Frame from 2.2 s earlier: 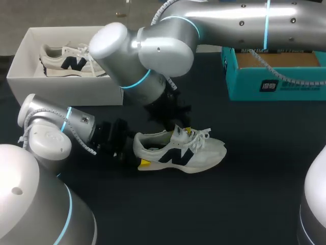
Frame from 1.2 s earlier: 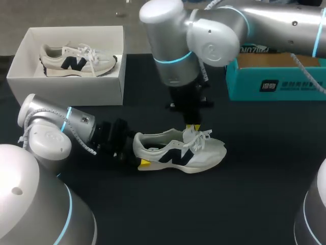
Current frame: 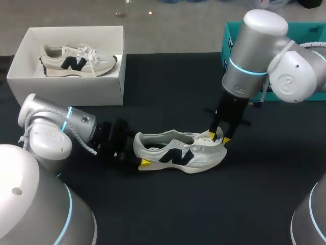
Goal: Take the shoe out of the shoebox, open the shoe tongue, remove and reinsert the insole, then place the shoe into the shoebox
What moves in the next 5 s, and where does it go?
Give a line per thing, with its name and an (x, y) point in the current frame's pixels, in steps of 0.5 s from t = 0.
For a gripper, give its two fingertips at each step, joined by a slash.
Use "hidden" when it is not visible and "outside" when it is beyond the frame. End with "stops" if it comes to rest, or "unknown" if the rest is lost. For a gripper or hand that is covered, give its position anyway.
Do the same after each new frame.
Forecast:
robot's right gripper: (213, 140)/(221, 142) (205, 133)/(230, 143) (202, 120)/(229, 126) (183, 112)/(210, 107) (180, 123)/(200, 107) (179, 129)/(191, 108) (177, 123)/(181, 116) (174, 118)/(174, 118) (170, 129)/(170, 129) (169, 131)/(169, 131) (166, 137)/(166, 137)

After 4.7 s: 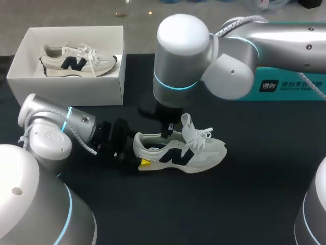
robot's right gripper: (166, 134)/(166, 134) (166, 138)/(166, 138) (170, 141)/(170, 141) (168, 144)/(169, 144) (168, 144)/(168, 144) (171, 146)/(171, 146) (169, 148)/(169, 148) (169, 153)/(171, 145) (170, 157)/(172, 147) (170, 158)/(172, 150) (171, 153)/(171, 153)

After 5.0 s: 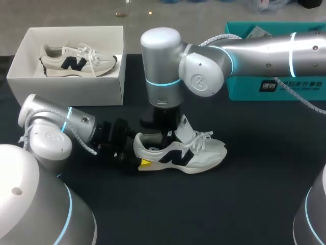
black insole with white logo: (178, 154) (178, 154) (178, 152) (177, 150) (175, 147) (173, 144) stops
robot's right gripper: (171, 153)/(171, 153) (173, 154)/(173, 154) (175, 151)/(175, 151) (177, 142)/(177, 142) (176, 135)/(176, 135) (164, 134)/(164, 134) (162, 134)/(162, 134) (162, 135)/(162, 121) (159, 141)/(158, 124) (159, 141)/(158, 132) (162, 132)/(162, 132)

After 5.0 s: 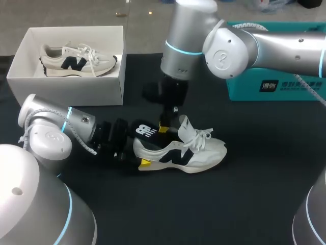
black insole with white logo: (172, 143) (170, 140) (169, 139) (165, 130) (161, 120) (157, 111) (156, 83) (162, 79) (168, 67) (188, 59) (199, 58)
robot's right gripper: (162, 132)/(162, 132) (161, 128)/(161, 128) (161, 127)/(161, 127) (161, 127)/(161, 127) (154, 122)/(154, 122) (153, 95)/(153, 94) (155, 67)/(155, 67) (160, 68)/(160, 68) (168, 51)/(168, 51) (194, 42)/(194, 42) (208, 41)/(208, 41)

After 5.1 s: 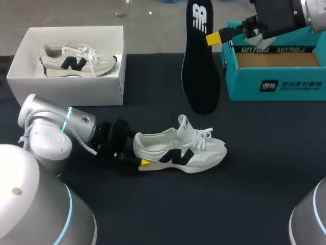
black insole with white logo: (201, 58) (210, 62) (222, 70) (228, 85) (229, 90) stops
robot's left gripper: (152, 145)/(150, 164) (152, 145)/(150, 164) (152, 145)/(150, 164) (152, 145)/(150, 164) (152, 145)/(150, 164) (152, 145)/(150, 164) (152, 144)/(150, 165) (148, 143)/(147, 162) (150, 132)/(149, 150) (149, 128)/(148, 145) (149, 129)/(148, 149)
robot's right gripper: (208, 41)/(208, 41) (215, 46)/(215, 46) (230, 52)/(231, 52) (240, 72)/(240, 72) (239, 75)/(239, 75) stops

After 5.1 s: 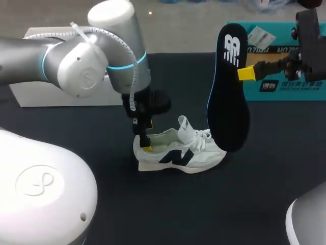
robot's left gripper: (149, 129)/(148, 149) (150, 129)/(149, 149) (150, 129)/(150, 149) (148, 128)/(147, 149) (137, 129)/(135, 150) (136, 127)/(135, 148) (136, 127)/(135, 148) (143, 122)/(142, 142) (159, 120)/(159, 139) (169, 123)/(168, 141) (174, 129)/(174, 137)

